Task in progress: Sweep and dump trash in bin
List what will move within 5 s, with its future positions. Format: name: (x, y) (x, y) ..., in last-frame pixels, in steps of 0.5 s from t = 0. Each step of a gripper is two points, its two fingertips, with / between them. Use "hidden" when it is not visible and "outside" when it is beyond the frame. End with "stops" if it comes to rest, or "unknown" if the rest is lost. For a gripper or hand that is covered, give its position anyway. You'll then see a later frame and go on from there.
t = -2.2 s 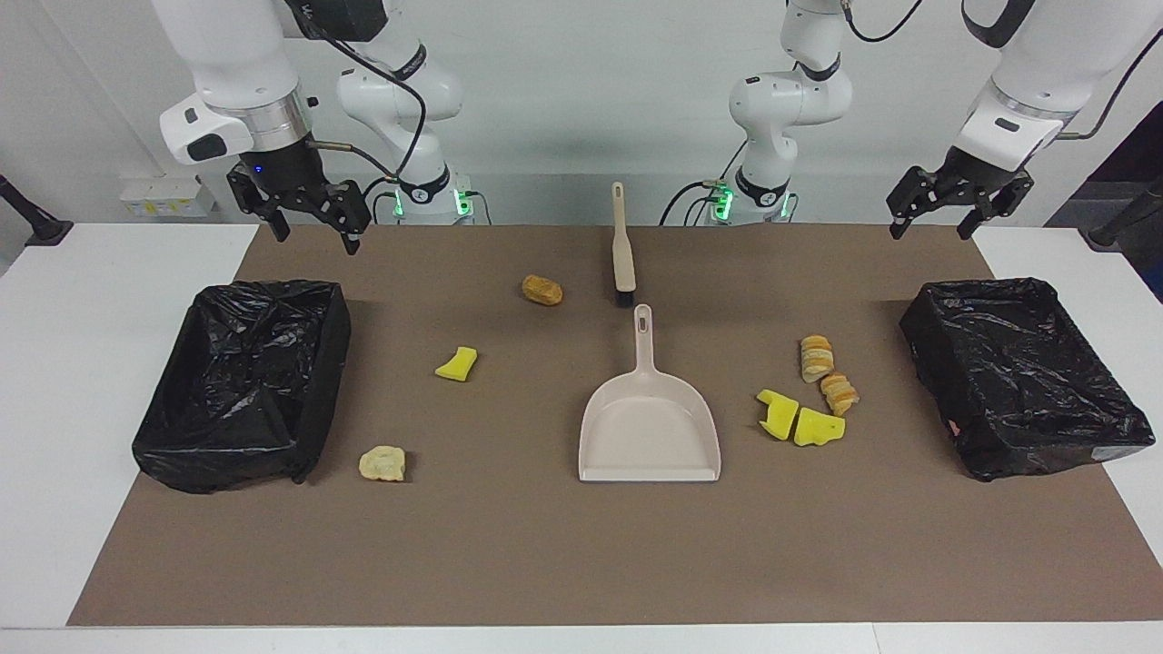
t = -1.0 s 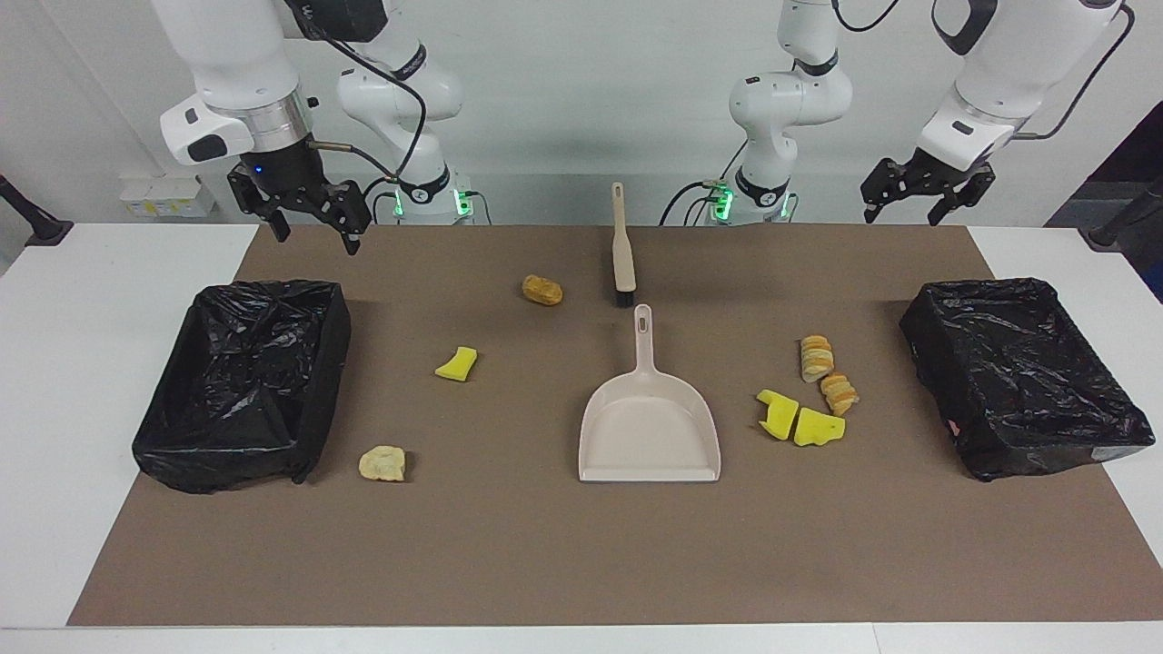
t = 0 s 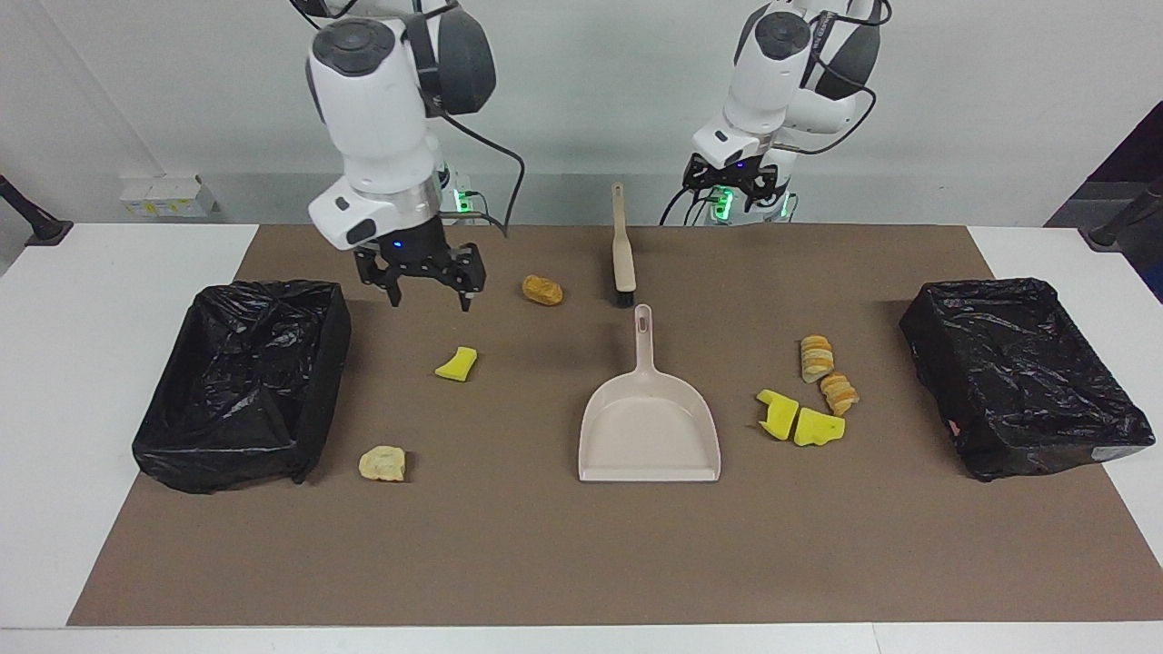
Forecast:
beige dustpan: (649, 420) (649, 420) (649, 420) (649, 420) (649, 420) (650, 424) (652, 432) (648, 432) (624, 432) (611, 427) (623, 420)
beige hand brush with black bristles: (623, 253) hidden (623, 253) (623, 253) (623, 253) hidden hidden (653, 248) (730, 252) (837, 296) (883, 331)
robot's left gripper: (700, 202)/(748, 209) (633, 194)/(676, 201) (599, 216)/(640, 219) (600, 219)/(636, 221) (615, 221)/(626, 222) (620, 219)/(632, 220) (623, 218)/(634, 218) (646, 210)/(657, 210) (711, 195)/(724, 195) (823, 249)/(836, 248) (858, 291)/(871, 289)
robot's right gripper: (395, 301)/(459, 306) (536, 317)/(595, 321) (609, 335)/(662, 334) (623, 352)/(666, 350) (623, 355)/(656, 353) (631, 356)/(647, 355) (608, 372)/(623, 367) (582, 391)/(593, 380) (549, 411)/(555, 396) (537, 418)/(539, 403) (556, 414)/(557, 399)

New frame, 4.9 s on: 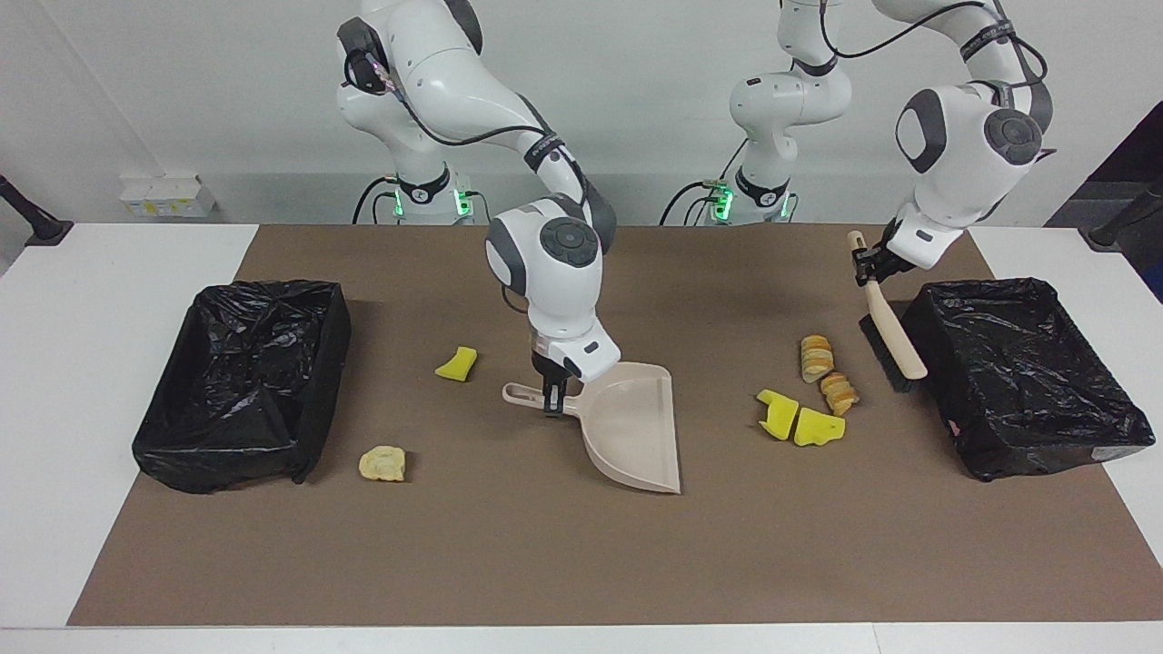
beige dustpan: (620, 421) (629, 417) (633, 415) (638, 412) (642, 409) (640, 409) (631, 411) stops
beige hand brush with black bristles: (887, 323) (853, 354) (784, 364) (726, 359) (724, 345) (783, 317) (761, 310) (734, 336) (707, 372) (695, 373) (758, 387)
striped bread roll: (816, 358) (807, 357) (766, 352) (725, 346) (725, 347) (725, 347) (724, 348) (711, 361) (692, 385) (684, 382) (698, 381)
striped bread roll: (838, 392) (826, 393) (770, 393) (711, 387) (710, 380) (734, 378) (734, 378) (729, 385) (700, 416) (632, 426) (625, 427)
yellow-green sponge piece: (778, 414) (772, 413) (740, 412) (704, 411) (706, 408) (712, 403) (712, 404) (707, 410) (693, 438) (652, 445) (649, 445)
yellow sponge piece: (818, 427) (810, 428) (769, 434) (726, 440) (727, 438) (727, 438) (727, 438) (727, 441) (717, 470) stops
robot's left gripper: (862, 282)/(875, 280) (838, 316)/(850, 313) (763, 325)/(776, 325) (701, 314)/(714, 315) (715, 300)/(728, 300) (751, 281)/(761, 275) (726, 280)/(735, 274) (700, 305)/(709, 300) (677, 335)/(688, 333) (670, 327)/(682, 326) (738, 334)/(751, 334)

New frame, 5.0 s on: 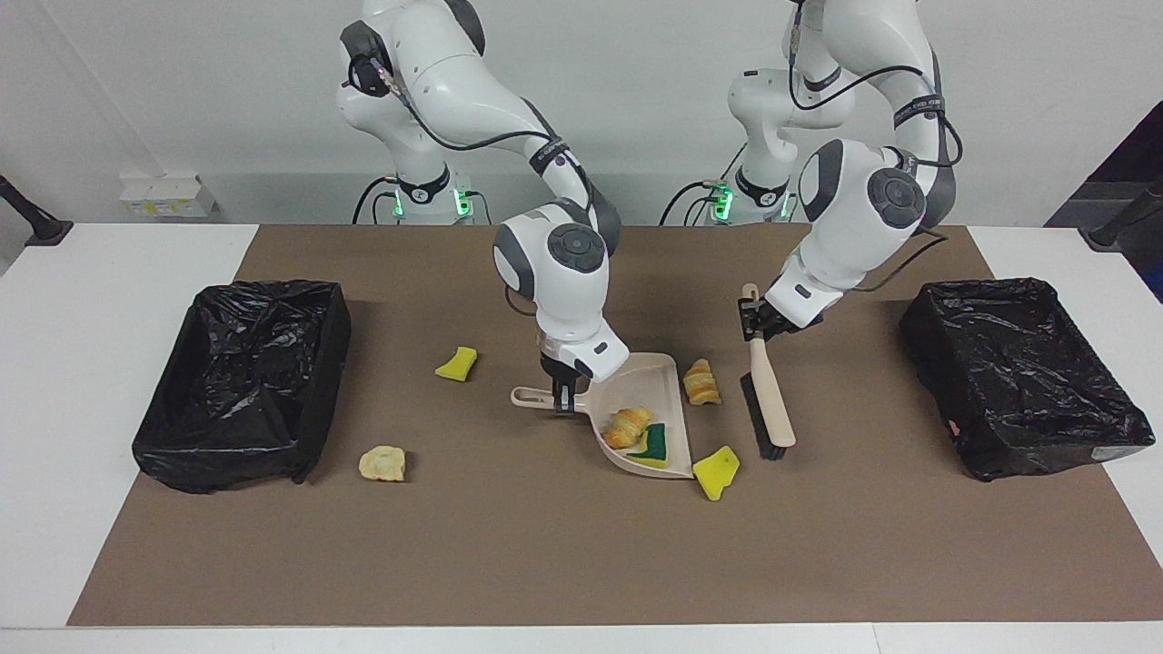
beige hand brush with black bristles: (763, 389) (782, 427) (760, 444) (727, 422) (706, 383) (713, 369) (750, 335) (706, 316) (676, 327) (664, 335) (703, 313)
striped bread roll: (700, 381) (700, 381) (700, 381) (695, 377) (684, 367) (672, 362) (672, 362) (671, 362) (657, 371) (640, 385) (638, 385)
striped bread roll: (625, 427) (625, 427) (625, 423) (622, 413) (613, 402) stops
yellow-green sponge piece: (649, 445) (648, 445) (647, 441) (642, 430) (631, 415) (638, 411) (638, 411) (638, 411) (637, 420) (636, 434) (635, 436)
yellow sponge piece: (716, 472) (716, 472) (711, 467) (693, 441) (664, 396) (656, 389) (656, 389) (655, 389) (659, 404) (665, 425) (664, 427)
robot's left gripper: (744, 336)/(758, 337) (781, 381)/(795, 384) (768, 402)/(782, 407) (757, 368)/(770, 374) (728, 335)/(741, 341) (723, 328)/(736, 334) (735, 284)/(747, 282) (679, 281)/(690, 277) (644, 298)/(656, 296) (648, 295)/(660, 295) (680, 253)/(693, 256)

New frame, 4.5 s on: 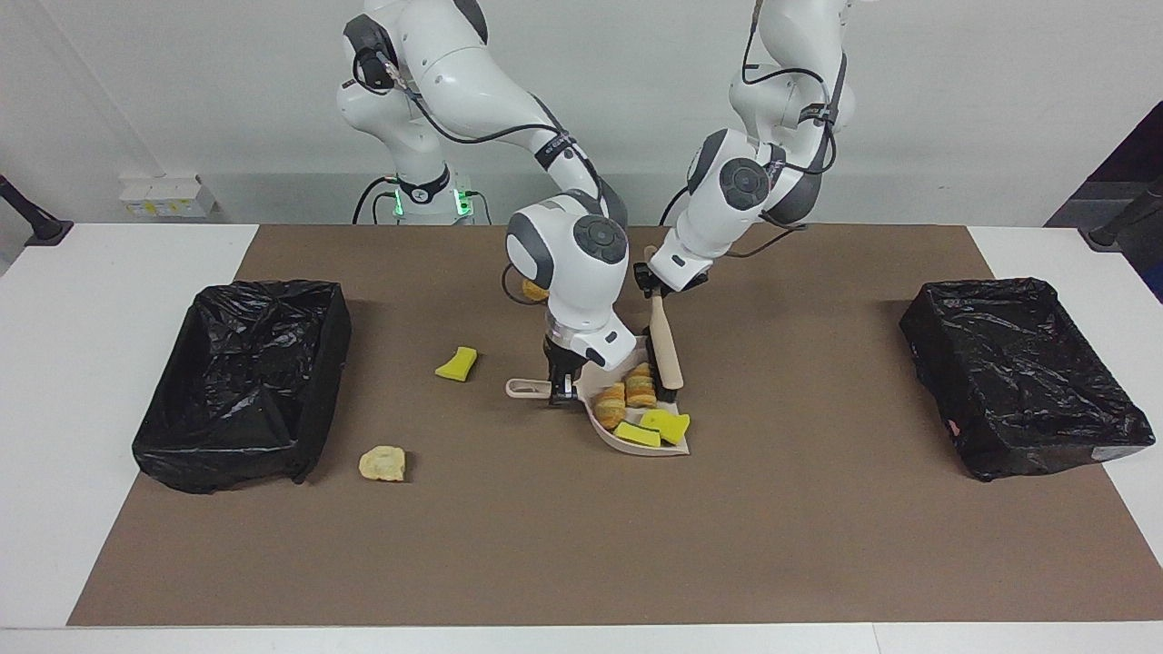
beige dustpan: (625, 396) (624, 396) (623, 396) (620, 400) (619, 400) (618, 401) (618, 402) (616, 403) (597, 400) (519, 385) (387, 365)
beige hand brush with black bristles: (661, 336) (700, 314) (739, 293) (753, 303) (723, 300) (671, 284) (655, 278) (645, 274) stops
striped bread roll: (640, 385) (638, 385) (636, 385) (632, 388) (632, 389) (631, 391) (631, 391) (630, 392) (614, 388) (544, 371) (417, 350)
striped bread roll: (611, 405) (609, 406) (607, 407) (604, 411) (603, 411) (602, 412) (602, 413) (601, 414) (583, 412) (506, 397) (375, 375)
yellow-green sponge piece: (636, 434) (635, 436) (634, 438) (631, 441) (630, 442) (629, 443) (629, 443) (627, 445) (607, 444) (526, 431) (387, 411)
yellow sponge piece: (665, 425) (664, 427) (663, 429) (660, 431) (659, 432) (658, 434) (658, 434) (656, 436) (641, 434) (566, 416) (432, 392)
robot's left gripper: (647, 296)/(659, 296) (677, 257)/(690, 259) (733, 239)/(747, 240) (752, 253)/(765, 253) (715, 250)/(729, 250) (659, 245)/(671, 246) (644, 239)/(655, 239) (632, 239)/(644, 239) (634, 240)/(646, 240) (631, 242)/(654, 241) (636, 253)/(678, 249)
robot's right gripper: (554, 403)/(553, 389) (554, 404)/(553, 389) (553, 404)/(552, 390) (549, 407)/(548, 392) (549, 407)/(548, 392) (547, 408)/(546, 393) (547, 408)/(546, 393) (545, 409)/(545, 394) (542, 410)/(541, 395) (440, 391)/(443, 374) (284, 371)/(290, 354)

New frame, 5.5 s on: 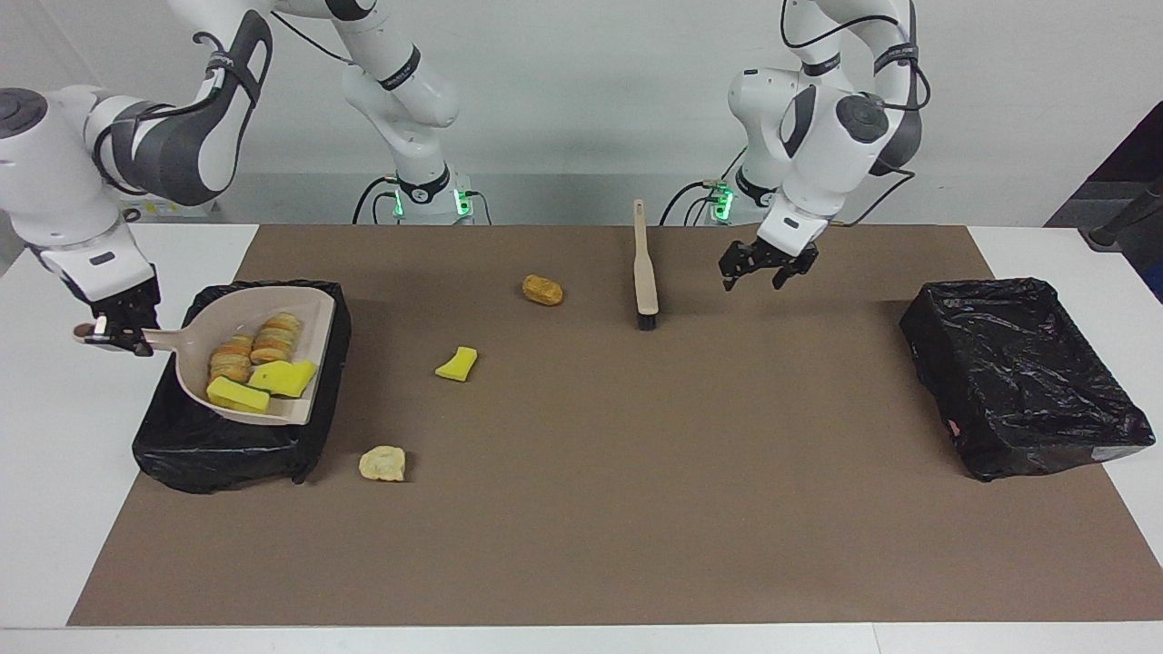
beige dustpan: (244, 352) (192, 338) (179, 337) (168, 335) (152, 323) (147, 313) (229, 333) (375, 382) (492, 432) (559, 467) (627, 470)
striped bread roll: (276, 338) (226, 330) (240, 339) (268, 352) (274, 356) stops
striped bread roll: (231, 360) (179, 345) (196, 349) (229, 360) (231, 368) (222, 378) hidden (222, 378) stops
yellow-green sponge piece: (238, 394) (193, 381) (209, 384) (228, 392) stops
yellow sponge piece: (282, 378) (236, 369) (248, 375) (265, 385) (263, 389) stops
robot's left gripper: (730, 288)/(775, 286) (814, 271)/(867, 275) (853, 272)/(911, 275) (867, 274)/(927, 276) (869, 274)/(930, 276) (869, 274)/(930, 276) (876, 258)/(937, 259) (883, 211)/(944, 212) stops
robot's right gripper: (143, 352)/(151, 336) (68, 325)/(76, 308) (87, 322)/(93, 305) (72, 312)/(77, 294) (54, 280)/(61, 262) (28, 262)/(37, 243) (126, 283)/(139, 270) (291, 313)/(309, 304) (453, 352)/(473, 348) (550, 380)/(570, 382) (631, 395)/(649, 396)

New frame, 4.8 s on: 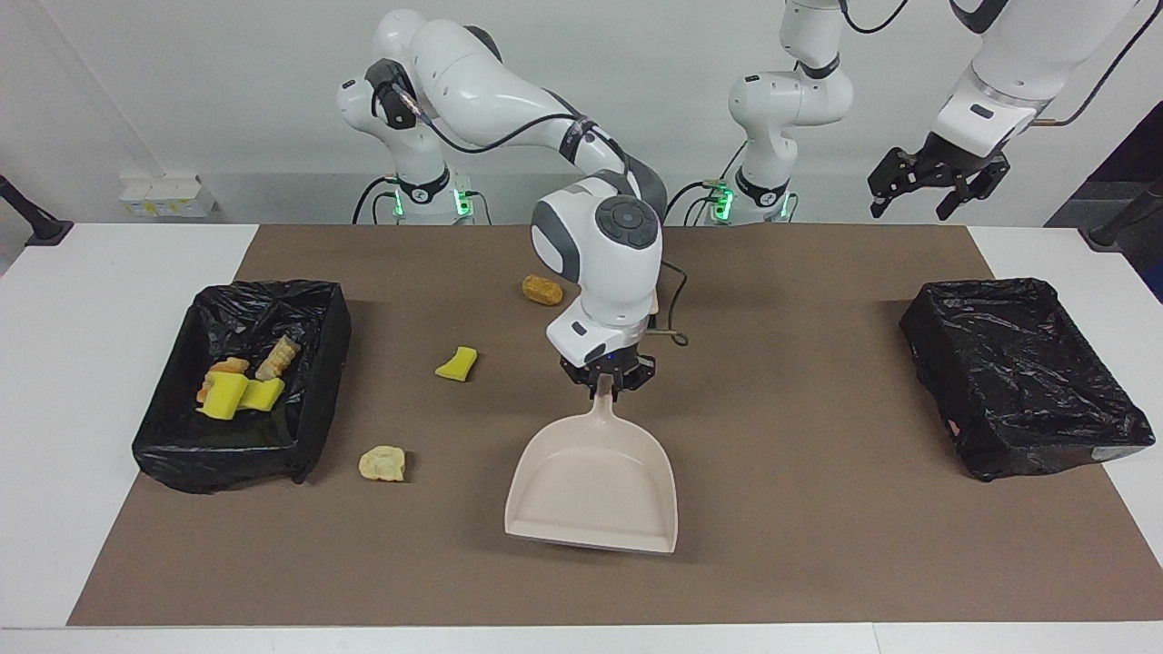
beige dustpan: (594, 480) (661, 460) (678, 451) stops
robot's left gripper: (880, 212)/(941, 214) (879, 212)/(940, 214) (879, 212)/(940, 214) (879, 212)/(940, 214) (879, 212)/(940, 214) (878, 212)/(939, 214) (862, 271)/(923, 269) (766, 335)/(823, 332) (671, 376)/(723, 371) (660, 371)/(711, 366) (649, 369)/(697, 364)
robot's right gripper: (592, 395)/(610, 397) (650, 384)/(667, 384) (659, 377)/(678, 377) (641, 384)/(676, 382) (632, 343)/(685, 344) (629, 280)/(677, 283) (613, 252)/(657, 253) (620, 228)/(660, 227) (623, 217)/(653, 215) (633, 218)/(652, 216) (637, 217)/(650, 217)

